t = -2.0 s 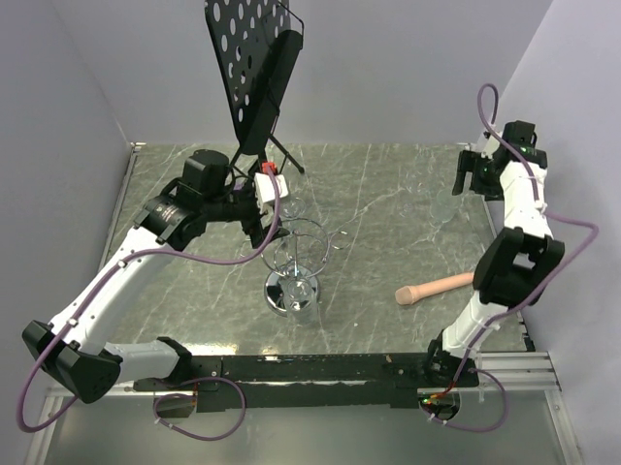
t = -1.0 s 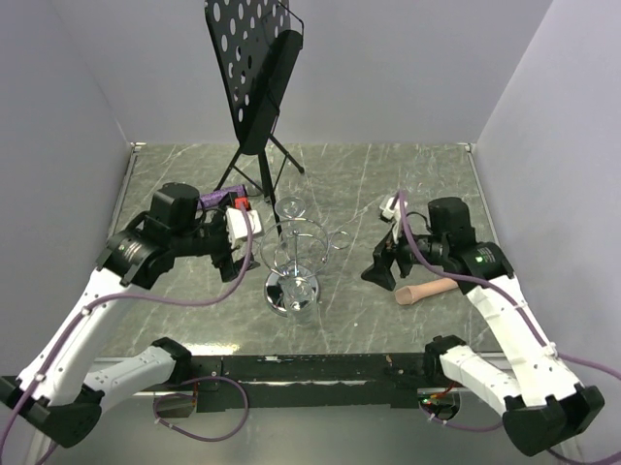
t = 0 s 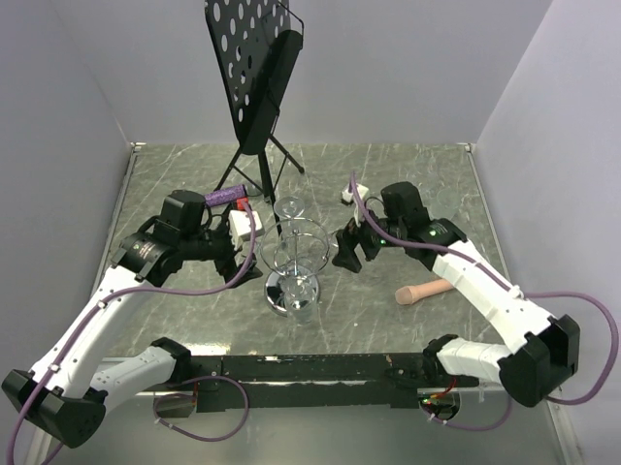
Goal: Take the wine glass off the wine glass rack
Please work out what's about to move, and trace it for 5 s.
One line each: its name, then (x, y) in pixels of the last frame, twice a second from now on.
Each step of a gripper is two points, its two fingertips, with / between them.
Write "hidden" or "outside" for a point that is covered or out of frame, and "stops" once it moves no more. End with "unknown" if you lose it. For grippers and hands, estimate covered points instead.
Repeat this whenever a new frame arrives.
clear wine glass: (301, 298) (319, 287) (340, 268) (339, 267) (339, 267) (339, 267) (339, 267) (339, 268) (344, 273) (351, 277) (360, 261)
clear wine glass: (290, 222) (276, 219) stops
robot's left gripper: (252, 239)/(262, 273) (257, 245)/(265, 277) (255, 244)/(263, 275) (251, 245)/(260, 280) (253, 240)/(263, 273) (250, 236)/(262, 267) (249, 236)/(261, 266) (248, 233)/(261, 263) (247, 233)/(261, 262) (248, 230)/(261, 260) (246, 213)/(257, 251)
robot's right gripper: (333, 261)/(349, 238) (330, 239)/(350, 221) (336, 212)/(359, 199) (367, 211)/(392, 198) (368, 268)/(389, 245) (356, 290)/(370, 259) (339, 293)/(348, 261) (332, 287)/(341, 258) (343, 293)/(349, 264) (349, 298)/(353, 268) (360, 286)/(367, 255)

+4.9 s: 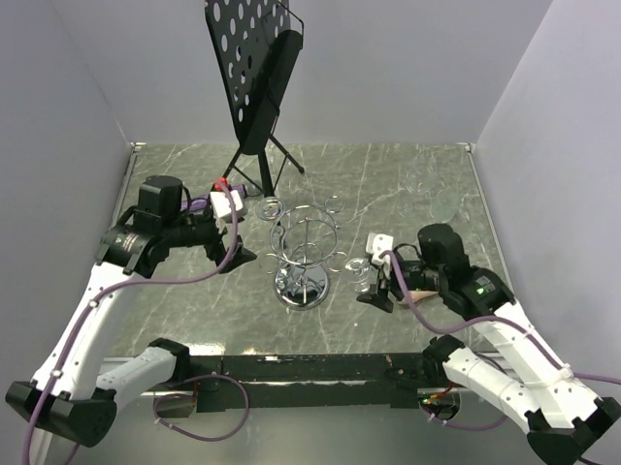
clear wine glass: (358, 276) (366, 225) (353, 183) (345, 201) (340, 213) (336, 209) (334, 207) (333, 206) (332, 206) (328, 212) (327, 218)
robot's left gripper: (244, 220)/(257, 255) (262, 206)/(269, 249) (295, 188)/(311, 232) (291, 164)/(311, 204) (312, 161)/(321, 198) (329, 184)/(332, 216) (338, 181)/(340, 206) (344, 190)/(345, 206) (344, 196)/(344, 198) (336, 193)/(337, 194) (327, 191)/(327, 192)
robot's right gripper: (357, 297)/(362, 267) (354, 251)/(367, 229) (341, 189)/(353, 188) (337, 198)/(343, 196) (330, 236)/(335, 224) (328, 235)/(334, 221) (324, 236)/(330, 221) (321, 236)/(327, 221) (322, 236)/(328, 223) (325, 226)/(335, 207) (344, 232)/(358, 202)

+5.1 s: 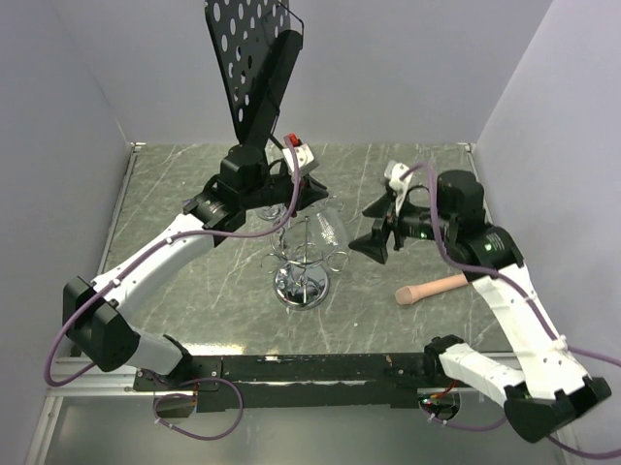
clear wine glass: (327, 220) (327, 216) (324, 205) (328, 201) (348, 200) (375, 201) (404, 218) (431, 228) (441, 223) (439, 226) (438, 228)
robot's left gripper: (327, 191)/(327, 192) (327, 189)/(328, 189) (324, 181)/(324, 181) (317, 176)/(330, 186) (316, 175)/(336, 193) (317, 181)/(336, 200) (320, 183)/(337, 206) (321, 185)/(337, 209) (322, 190)/(337, 216) (323, 186)/(337, 214) (325, 182)/(339, 210)
robot's right gripper: (349, 243)/(362, 212) (344, 239)/(356, 216) (343, 210)/(348, 204) (350, 202)/(351, 201) (368, 195)/(370, 194) (395, 191)/(397, 190) (413, 222)/(415, 221) (442, 234)/(444, 233) (449, 220)/(451, 219) (447, 228)/(449, 227) (446, 229)/(448, 228)

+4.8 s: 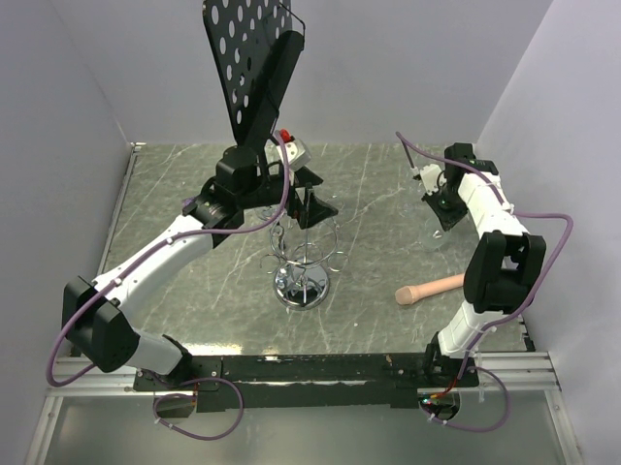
robot's left gripper: (323, 182)/(338, 211) (327, 178)/(342, 206) (329, 177)/(343, 206) (330, 177)/(344, 206) (330, 178)/(344, 207) (330, 177)/(344, 207) (330, 176)/(344, 208) (306, 174)/(317, 220) (227, 184)/(251, 221) (211, 201)/(231, 225) (244, 206)/(253, 229)
robot's right gripper: (447, 229)/(448, 228) (444, 228)/(446, 227) (442, 227)/(444, 226) (441, 238)/(443, 237) (443, 238)/(444, 237) (441, 239)/(446, 236) (442, 229)/(454, 225) (415, 212)/(447, 195) (380, 219)/(405, 199) (374, 219)/(397, 197) (380, 226)/(404, 202)

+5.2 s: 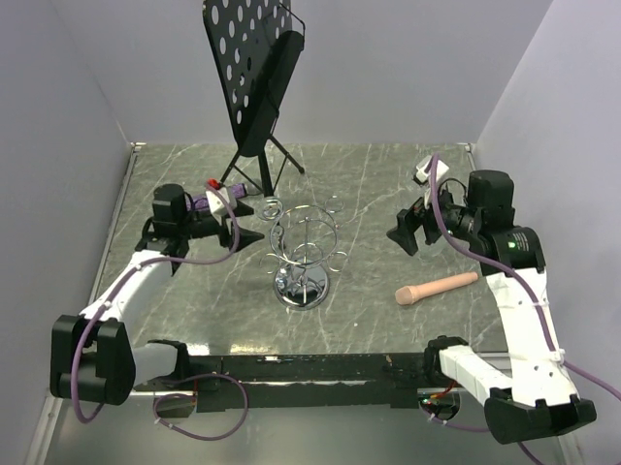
clear wine glass: (273, 223) (273, 223) (273, 223) (273, 223) (273, 223) (271, 221) (269, 216) (264, 210) (234, 198) (217, 201) (211, 227)
robot's left gripper: (257, 212)/(264, 235) (266, 218)/(272, 237) (273, 218)/(277, 229) (280, 221)/(282, 229) (281, 224)/(281, 224) (278, 222)/(279, 222) (275, 213)/(275, 214) (270, 207)/(270, 207) (238, 199)/(238, 199) (223, 188)/(223, 188) (207, 211)/(207, 211)
robot's right gripper: (388, 233)/(412, 207) (396, 233)/(422, 207) (400, 231)/(425, 205) (401, 226)/(426, 201) (401, 226)/(426, 200) (401, 226)/(427, 200) (400, 232)/(426, 207) (400, 233)/(426, 208) (393, 212)/(418, 182) (343, 185)/(363, 145) (295, 204)/(307, 161)

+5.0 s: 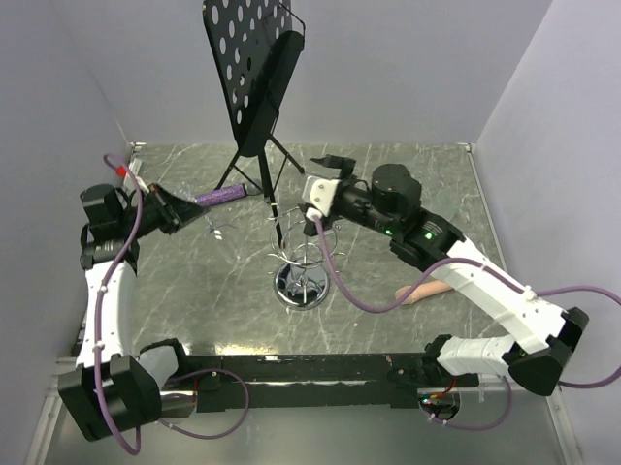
clear wine glass: (212, 227) (204, 248) (194, 261) (194, 266) (195, 268) (195, 270) (195, 270) (195, 270) (196, 269) (216, 259) (239, 222)
robot's left gripper: (208, 208)/(208, 208) (204, 232)/(204, 232) (188, 241)/(188, 241) (195, 254)/(194, 254) (197, 258)/(197, 258) (200, 262)/(199, 262) (199, 262)/(199, 261) (199, 262)/(199, 261) (200, 264)/(197, 257) (192, 256)/(180, 236) (179, 251)/(167, 231)
robot's right gripper: (297, 203)/(310, 160) (255, 254)/(254, 212) (233, 263)/(234, 223) (229, 274)/(220, 233) (224, 283)/(209, 247) (218, 286)/(202, 249) (213, 289)/(197, 253) (212, 288)/(195, 255) (211, 287)/(193, 258) (224, 274)/(209, 242) (247, 245)/(240, 207)

